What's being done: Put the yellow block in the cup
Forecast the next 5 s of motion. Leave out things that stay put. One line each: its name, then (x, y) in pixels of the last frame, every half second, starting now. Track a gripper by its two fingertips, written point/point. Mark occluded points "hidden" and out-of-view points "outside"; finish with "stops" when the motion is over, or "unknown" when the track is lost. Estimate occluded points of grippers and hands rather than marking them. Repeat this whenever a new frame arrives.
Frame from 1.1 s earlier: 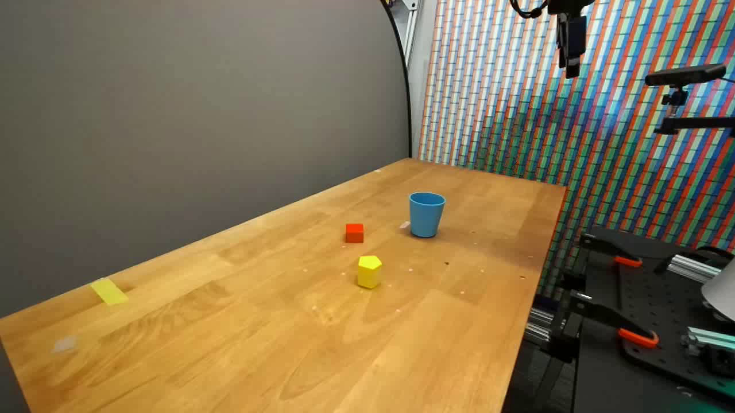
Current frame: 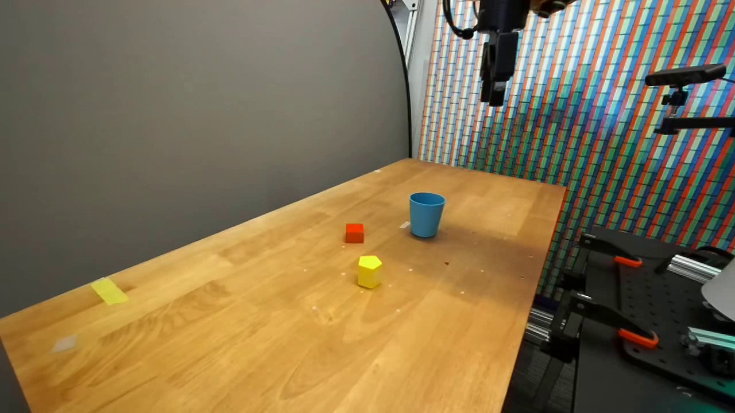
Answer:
yellow block: (370, 272) (370, 272) (370, 272) (367, 269) (364, 266) (362, 258) (363, 189) (405, 158) (426, 166) (432, 171) hidden
gripper: (486, 102)/(495, 107) (431, 165)/(448, 174) (402, 232)/(428, 246) (371, 255)/(398, 269) (362, 270)/(381, 282) (358, 267)/(369, 275) (360, 195)/(365, 203) (404, 161)/(405, 167) (428, 174)/(428, 177) (434, 180)/(435, 183) (434, 179)/(438, 183)

